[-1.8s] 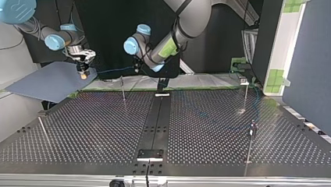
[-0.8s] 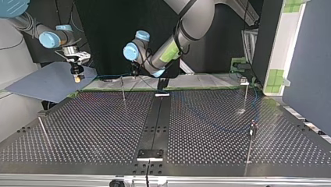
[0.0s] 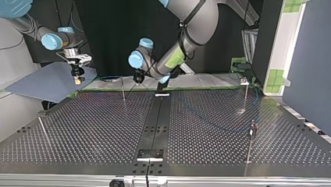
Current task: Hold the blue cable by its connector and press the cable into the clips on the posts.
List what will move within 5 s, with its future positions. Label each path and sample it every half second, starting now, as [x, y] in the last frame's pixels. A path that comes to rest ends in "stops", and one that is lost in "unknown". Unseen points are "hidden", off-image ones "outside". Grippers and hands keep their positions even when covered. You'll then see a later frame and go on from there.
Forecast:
robot's left gripper: [138, 85] [140, 88] [142, 92] [142, 94] [143, 96] [142, 92] [144, 86] [142, 90] [145, 93] [144, 93] [137, 83]
robot's right gripper: [81, 81] [80, 82] [80, 86] [82, 90] [76, 96] [77, 98] [79, 98] [73, 97] [72, 97] [74, 98] [76, 98]

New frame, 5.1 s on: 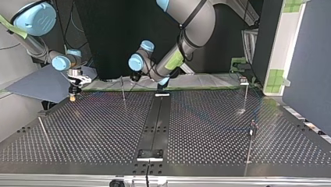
robot's left gripper: [133, 83] [126, 75] [123, 74] [122, 74] [122, 73] [124, 73] [126, 73] [126, 73] [123, 74] [125, 81] [127, 82]

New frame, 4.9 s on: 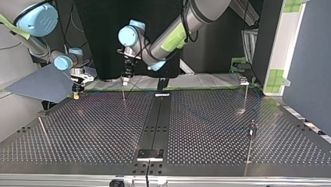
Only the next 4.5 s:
blue cable: [179, 100] [179, 99] [180, 98] [181, 98] [182, 98] [186, 96] [188, 95] stops
robot's left gripper: [127, 82] [130, 79] [135, 74] [143, 69] [151, 63] [159, 55] [164, 50] stops
robot's right gripper: [80, 96] [80, 96] [81, 96] [82, 96] [84, 96] [91, 98] stops

